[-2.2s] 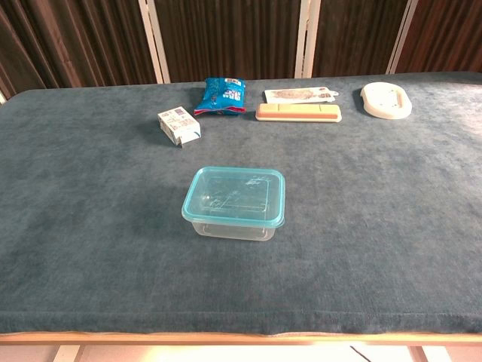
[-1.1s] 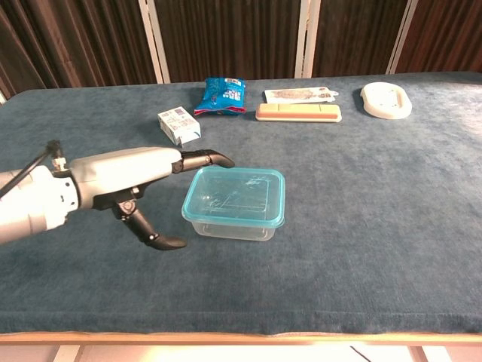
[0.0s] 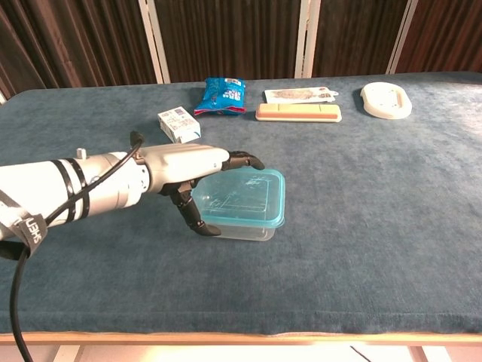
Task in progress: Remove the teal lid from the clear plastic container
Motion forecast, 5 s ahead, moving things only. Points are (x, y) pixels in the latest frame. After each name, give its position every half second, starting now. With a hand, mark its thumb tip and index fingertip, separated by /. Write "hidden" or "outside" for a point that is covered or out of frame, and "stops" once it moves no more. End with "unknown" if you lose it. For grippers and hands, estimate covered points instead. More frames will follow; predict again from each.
teal plastic lid: (235, 196) (236, 196) (234, 195) (249, 213) (261, 211) stops
clear plastic container: (235, 206) (236, 206) (234, 204) (249, 222) (260, 221) stops
left robot hand: (221, 232)/(264, 168) (218, 232)/(257, 172) (216, 231)/(251, 172) (227, 253)/(267, 184) (242, 253)/(276, 182) (246, 253)/(276, 182) stops
right robot hand: outside outside outside outside (417, 256)/(375, 207) (376, 241)/(340, 201) (340, 242)/(312, 208) (321, 246)/(298, 216) (306, 248)/(286, 219) (299, 249)/(280, 219) (298, 246)/(279, 218)

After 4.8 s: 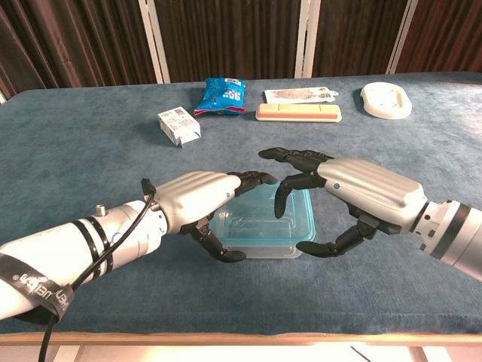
clear plastic container: (261, 222) (261, 222) (261, 222) (260, 222) (259, 222) (258, 222) (257, 222) (257, 223) (260, 228) (263, 235) (264, 232)
left robot hand: (246, 256)/(276, 182) (246, 256)/(276, 182) (245, 256)/(276, 182) (244, 256)/(275, 182) (243, 257)/(274, 182) (241, 258)/(273, 182) (241, 259)/(272, 184) (240, 261)/(271, 186) (240, 264)/(273, 188) (242, 270)/(279, 192) (242, 265)/(277, 187)
right robot hand: (297, 246)/(279, 216) (300, 247)/(280, 220) (304, 250)/(282, 219) (302, 246)/(281, 215) (301, 243)/(280, 210) (299, 241)/(278, 206) (299, 240)/(276, 203) (298, 236)/(275, 198) (295, 225)/(276, 191) (298, 228)/(284, 206) (293, 220)/(282, 208)

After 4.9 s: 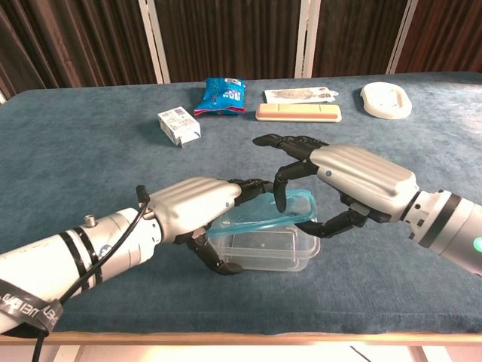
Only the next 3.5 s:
teal plastic lid: (262, 212) (266, 197) (279, 191) (291, 169) (352, 134) (404, 136) (388, 170) (367, 178)
clear plastic container: (263, 234) (267, 222) (289, 236) (335, 274) stops
left robot hand: (242, 268)/(277, 190) (242, 252)/(277, 173) (236, 234)/(268, 159) (213, 212)/(241, 135) (158, 178)/(181, 100) (105, 166)/(123, 91) (66, 168)/(79, 96) outside
right robot hand: (293, 222)/(282, 210) (294, 212)/(284, 200) (288, 195)/(281, 186) (300, 148)/(292, 126) (360, 107)/(353, 87) (407, 106)/(398, 89) (406, 136)/(382, 93) outside

